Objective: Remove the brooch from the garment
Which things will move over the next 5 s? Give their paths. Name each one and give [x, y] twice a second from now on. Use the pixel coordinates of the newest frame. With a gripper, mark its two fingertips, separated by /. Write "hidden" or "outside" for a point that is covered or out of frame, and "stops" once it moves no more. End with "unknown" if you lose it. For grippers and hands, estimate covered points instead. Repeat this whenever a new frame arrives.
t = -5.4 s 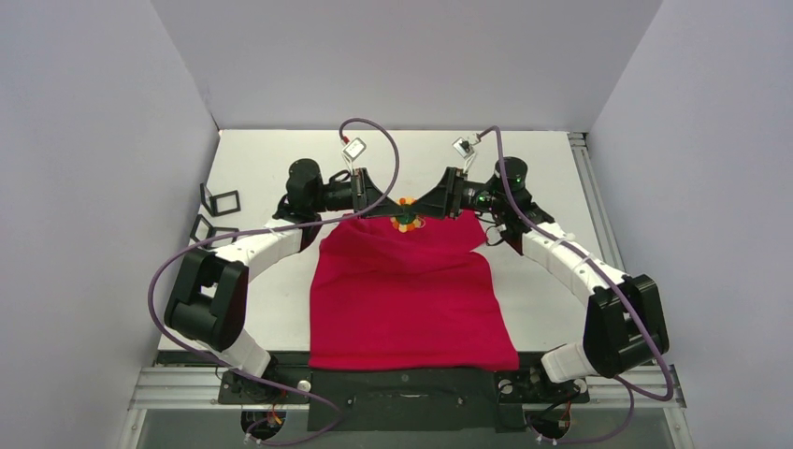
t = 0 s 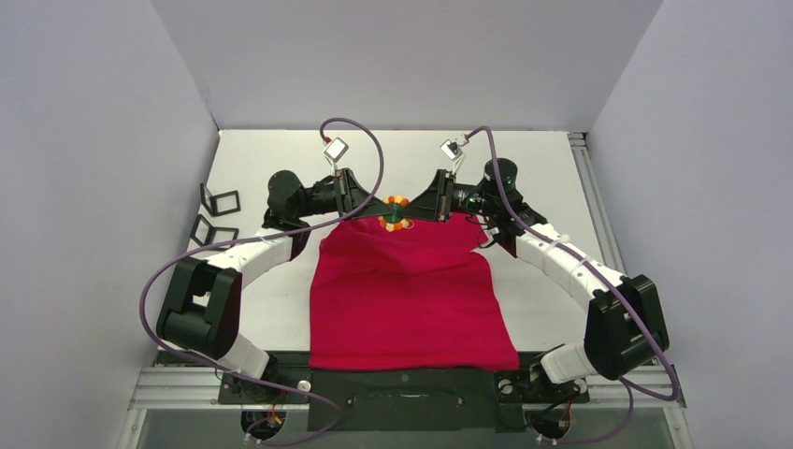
robot's right gripper: [397, 213]/[398, 213] [397, 212]/[397, 212] [396, 210]/[397, 210] [396, 213]/[396, 213] [396, 212]/[396, 212] [396, 217]/[401, 216] [391, 219]/[398, 216] [394, 218]/[398, 217] [396, 217]/[400, 216] [403, 226]/[414, 220] [394, 225]/[406, 216]

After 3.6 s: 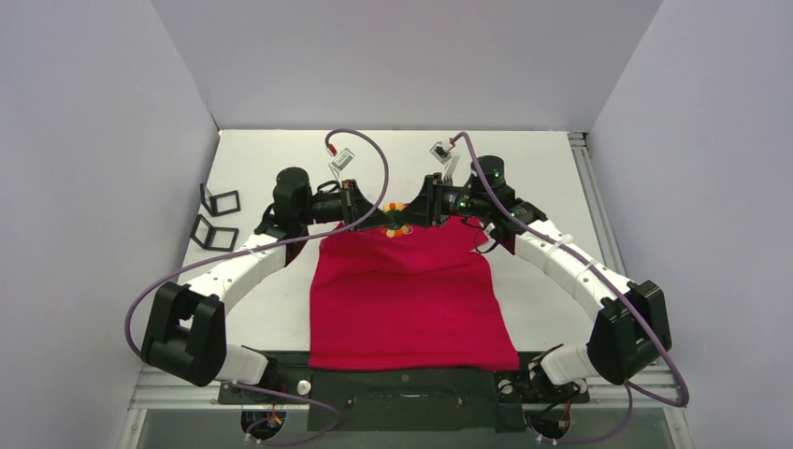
robot's left gripper: [394, 219]/[395, 220] [392, 214]/[392, 214] [389, 206]/[389, 206] [389, 204]/[389, 204] [389, 204]/[389, 204] [391, 209]/[391, 209] [391, 211]/[391, 211] [390, 212]/[390, 212] [389, 209]/[390, 209] stops
robot's right gripper: [395, 218]/[398, 217] [397, 216]/[404, 214] [400, 229]/[411, 221] [388, 221]/[400, 212] [386, 216]/[395, 210] [388, 207]/[395, 203] [390, 206]/[393, 205] [390, 207]/[392, 206] [392, 204]/[394, 203] [401, 202]/[404, 201] [399, 210]/[406, 206]

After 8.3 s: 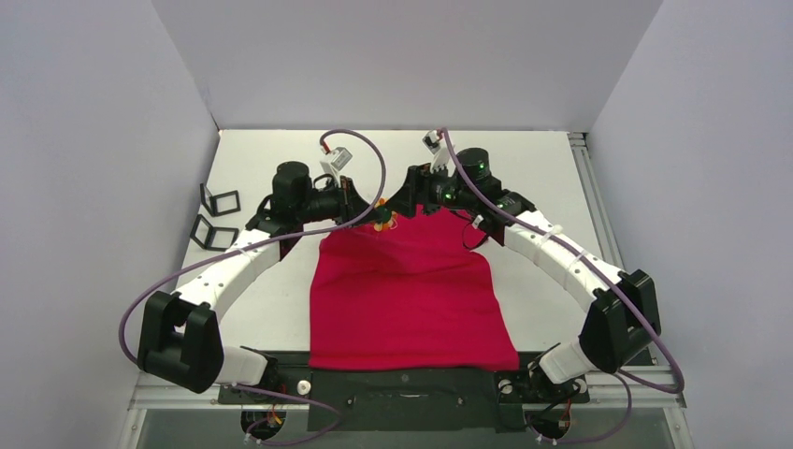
orange and green flower brooch: [383, 215] [380, 215] [378, 215] hidden hidden hidden [380, 209] [377, 209] [381, 208] [379, 202] [377, 193]
robot's left gripper: [382, 214]/[382, 214] [382, 214]/[382, 214] [377, 214]/[378, 214] [378, 214]/[378, 215] [372, 210]/[372, 211] [380, 195]/[380, 195] [380, 210]/[380, 210] [377, 209]/[377, 209] [382, 206]/[382, 206] [378, 202]/[378, 202] [375, 193]/[375, 193]

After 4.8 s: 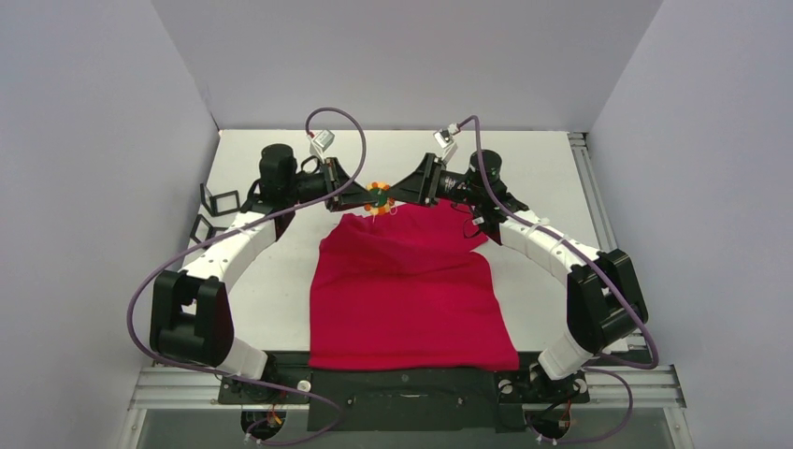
robot's left gripper: [376, 198]/[376, 197] [375, 189]/[375, 189] [375, 189]/[375, 189] [375, 190]/[375, 190] [361, 192]/[367, 188] [365, 195]/[367, 194] [370, 196]/[372, 195] [376, 198]/[377, 198] [381, 203]/[385, 203] [371, 192]/[374, 191] [365, 200]/[366, 198]
robot's right gripper: [384, 193]/[388, 196] [382, 196]/[385, 198] [379, 193]/[380, 195] [376, 192]/[377, 193] [377, 196]/[377, 196] [378, 205]/[378, 205] [378, 206]/[378, 206] [377, 211]/[377, 211] [376, 217]/[376, 217] [376, 216]/[376, 216] [376, 208]/[376, 208]

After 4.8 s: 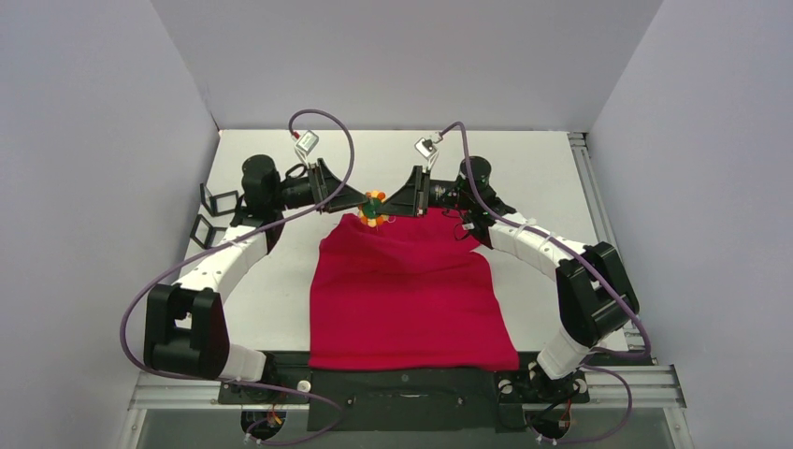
orange and green flower brooch: [373, 208] [374, 206] [376, 205] [379, 215] [381, 226] [381, 221] [382, 216] [381, 210] stops
robot's left gripper: [365, 199]/[367, 197] [369, 199]/[370, 198] [372, 199]/[372, 199] [383, 205]/[383, 205] [381, 219]/[381, 219] [377, 214]/[378, 214] [380, 208]/[380, 208] [380, 206]/[380, 206] [377, 198]/[377, 198] stops

